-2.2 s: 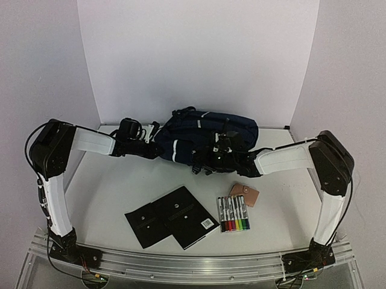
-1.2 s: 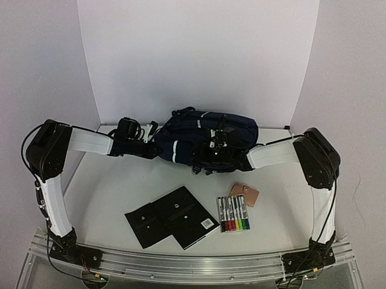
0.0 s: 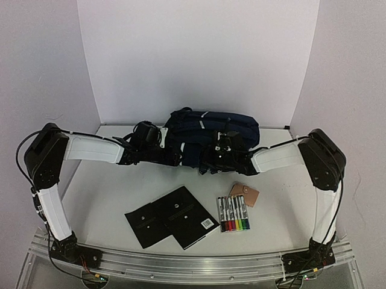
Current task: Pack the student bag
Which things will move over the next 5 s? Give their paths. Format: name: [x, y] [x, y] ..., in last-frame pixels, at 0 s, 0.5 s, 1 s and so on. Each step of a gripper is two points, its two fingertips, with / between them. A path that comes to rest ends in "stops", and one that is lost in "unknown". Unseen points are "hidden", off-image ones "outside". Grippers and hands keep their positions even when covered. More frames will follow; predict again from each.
navy blue backpack: [210, 138] [209, 139] [209, 139] [204, 140] [186, 145] [168, 149] [171, 150] stops
red folder: hidden hidden hidden hidden hidden [188, 157] [180, 164] [179, 164] [183, 163] [187, 161] [187, 160]
robot's left gripper: [167, 156]/[185, 158] [173, 159]/[194, 160] [173, 152]/[195, 153] [180, 153]/[182, 153] [169, 157]/[169, 157] [125, 146]/[125, 146] [128, 144]/[136, 143] [126, 140]/[147, 145] [161, 141]/[177, 158] [174, 148]/[175, 149] [172, 145]/[172, 146]
robot's right gripper: [200, 157]/[200, 157] [193, 159]/[194, 159] [193, 160]/[194, 161] [198, 161]/[199, 161] [212, 165]/[212, 166] [222, 164]/[222, 164] [188, 173]/[197, 175] [184, 163]/[187, 165] [184, 151]/[185, 151] [188, 148]/[196, 150] [203, 154]/[217, 164]

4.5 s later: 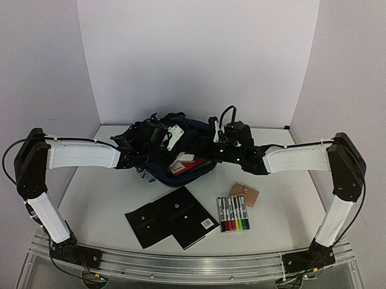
navy blue backpack: [173, 150] [173, 150] [171, 146] [167, 136] [166, 141] [170, 150] [174, 152] [177, 151] stops
red folder: [187, 161] [187, 160] [187, 153] [186, 138] [184, 145] [186, 157] [196, 154] [203, 155] stops
robot's left gripper: [174, 148]/[175, 148] [172, 145]/[172, 146] [172, 146]/[172, 146] [150, 132]/[150, 132] [144, 124]/[144, 124] [157, 139]/[157, 139] [172, 143]/[172, 143] [177, 146]/[177, 146] [175, 143]/[176, 143] [174, 143]/[177, 143] [138, 149]/[153, 145]
robot's right gripper: [188, 146]/[198, 149] [202, 156]/[217, 167] [194, 164]/[204, 172] [194, 154]/[195, 154] [198, 158]/[198, 159] [186, 155]/[196, 155] [158, 174]/[166, 173] [161, 171]/[168, 172] [160, 166]/[164, 166] [162, 163]/[162, 164] [171, 172]/[171, 172]

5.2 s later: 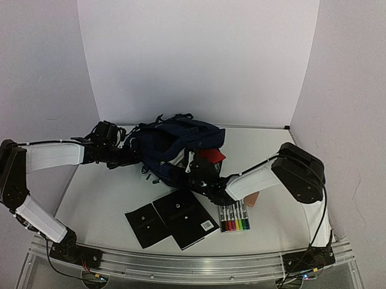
navy blue backpack: [179, 150] [178, 150] [178, 151] [192, 151] [195, 153] [195, 153] [195, 153] [189, 152] [188, 151] stops
red folder: [204, 154] [204, 154] [203, 155] [217, 151] hidden hidden hidden hidden hidden hidden hidden
robot's left gripper: [124, 161]/[142, 157] [123, 162]/[140, 159] [134, 155]/[137, 155] [156, 159]/[156, 159] [160, 162]/[160, 162] [160, 162]/[160, 162] [160, 163]/[160, 163] [147, 159]/[148, 159] [137, 151]/[138, 151] [139, 143]/[145, 139] [150, 125]/[165, 134]
robot's right gripper: [170, 172]/[171, 172] [170, 173]/[170, 173] [171, 175]/[172, 175] [182, 168]/[192, 171] [194, 170]/[204, 174] [188, 171]/[198, 174] [192, 174]/[197, 176] [197, 176]/[198, 176] [202, 179]/[202, 179] [200, 173]/[200, 173] [198, 175]/[198, 176]

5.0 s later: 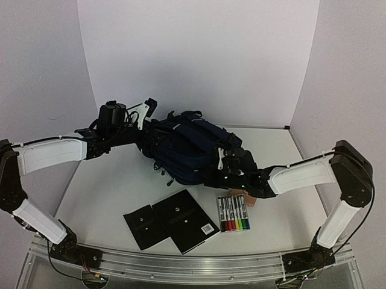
navy blue backpack: [189, 149] [189, 149] [191, 151] [193, 152] [193, 152] [192, 153] [191, 153] [189, 153] [181, 156] [176, 154] [174, 154]
robot's left gripper: [153, 126]/[167, 135] [185, 151]/[195, 169] [195, 161]/[195, 162] [195, 166]/[195, 166] [165, 152]/[184, 158] [156, 177]/[167, 168] [172, 175]/[176, 170] [171, 169]/[171, 169] [151, 165]/[151, 165] [142, 158]/[142, 158] [128, 155]/[135, 147]
robot's right gripper: [198, 176]/[198, 176] [199, 176]/[199, 176] [206, 174]/[206, 175] [212, 175]/[213, 175] [208, 177]/[208, 178] [202, 180]/[202, 180] [202, 179]/[202, 179] [208, 180]/[208, 180] [203, 181]/[203, 181] [197, 176]/[197, 176] [185, 186]/[185, 186]

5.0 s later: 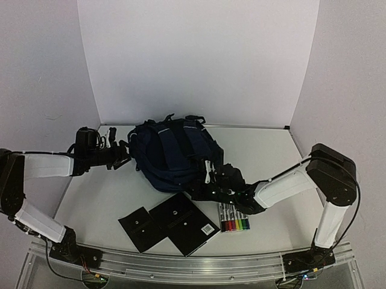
navy blue backpack: [174, 154] [174, 155] [174, 155] [172, 155] [169, 154] [169, 153] [170, 153] [170, 153] [167, 150] [159, 146] [161, 152]
robot's left gripper: [130, 157]/[137, 150] [134, 185]/[144, 174] [150, 184]/[157, 178] [152, 179]/[152, 179] [134, 174]/[134, 174] [144, 168]/[144, 167] [145, 165]/[145, 165] [144, 164]/[144, 163] [133, 158]/[133, 158] [126, 154]/[126, 154] [98, 127]/[112, 123]
robot's right gripper: [184, 186]/[184, 186] [177, 192]/[178, 192] [174, 194]/[177, 193] [180, 193]/[180, 193] [198, 192]/[199, 192] [166, 192]/[176, 192] [163, 182]/[170, 184] [166, 181]/[167, 181] [179, 182]/[179, 182] [193, 174]/[194, 174] [184, 176]/[185, 176]

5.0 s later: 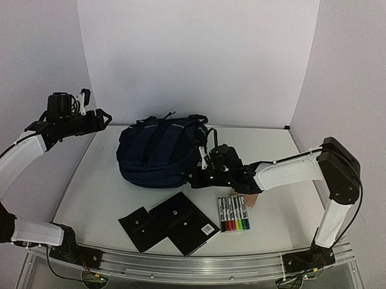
navy blue backpack: [162, 152] [161, 153] [162, 153] [163, 151] [162, 147] [165, 137] [161, 141] [157, 144] [153, 147] stops
robot's left gripper: [97, 123]/[112, 119] [162, 130]/[174, 142] [175, 151]/[183, 164] [179, 151]/[179, 152] [175, 140]/[176, 140] [179, 99]/[180, 99] [164, 120]/[165, 121] [146, 144]/[147, 144] stops
robot's right gripper: [184, 176]/[184, 176] [185, 168]/[185, 168] [189, 167]/[190, 167] [200, 157]/[201, 157] [201, 148]/[201, 148] [204, 109]/[205, 109] [201, 124]/[201, 124] [181, 151]/[185, 150] [183, 162]/[195, 165] [185, 153]/[196, 157] [183, 153]/[185, 153]

